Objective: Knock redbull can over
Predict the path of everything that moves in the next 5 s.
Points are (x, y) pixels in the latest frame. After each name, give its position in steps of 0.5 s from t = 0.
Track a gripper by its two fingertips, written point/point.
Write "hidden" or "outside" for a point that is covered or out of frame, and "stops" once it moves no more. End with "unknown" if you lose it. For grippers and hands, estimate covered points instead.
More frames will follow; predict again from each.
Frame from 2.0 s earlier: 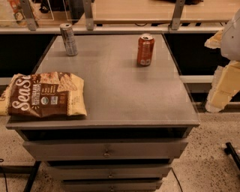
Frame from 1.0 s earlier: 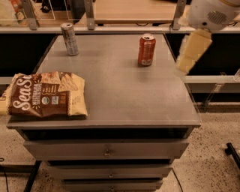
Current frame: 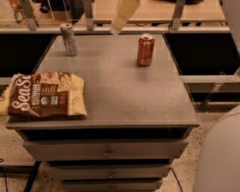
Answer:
robot gripper: (114, 33)/(124, 1) (102, 34)/(112, 4) (90, 35)/(101, 6) (80, 36)/(92, 9) (74, 37)/(88, 12) (68, 37)/(85, 15) (64, 39)/(80, 18) (61, 42)/(76, 23) (57, 44)/(73, 25) (53, 45)/(69, 27) (52, 47)/(68, 28)

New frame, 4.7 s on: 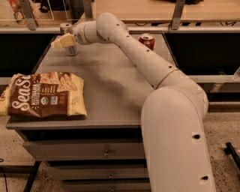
silver Red Bull can: (69, 40) (69, 40) (69, 40) (69, 40) (69, 40) (68, 40) (67, 40) (68, 39) (74, 35) (80, 34) (81, 40)
robot gripper: (52, 46)/(69, 28) (52, 47)/(68, 29) (51, 47)/(67, 29) (50, 47)/(67, 29) (49, 47)/(66, 30) (53, 42)/(62, 33) (56, 39)/(61, 34) (59, 38)/(63, 34) (66, 36)/(69, 31) (72, 38)/(75, 33) (74, 46)/(76, 40)

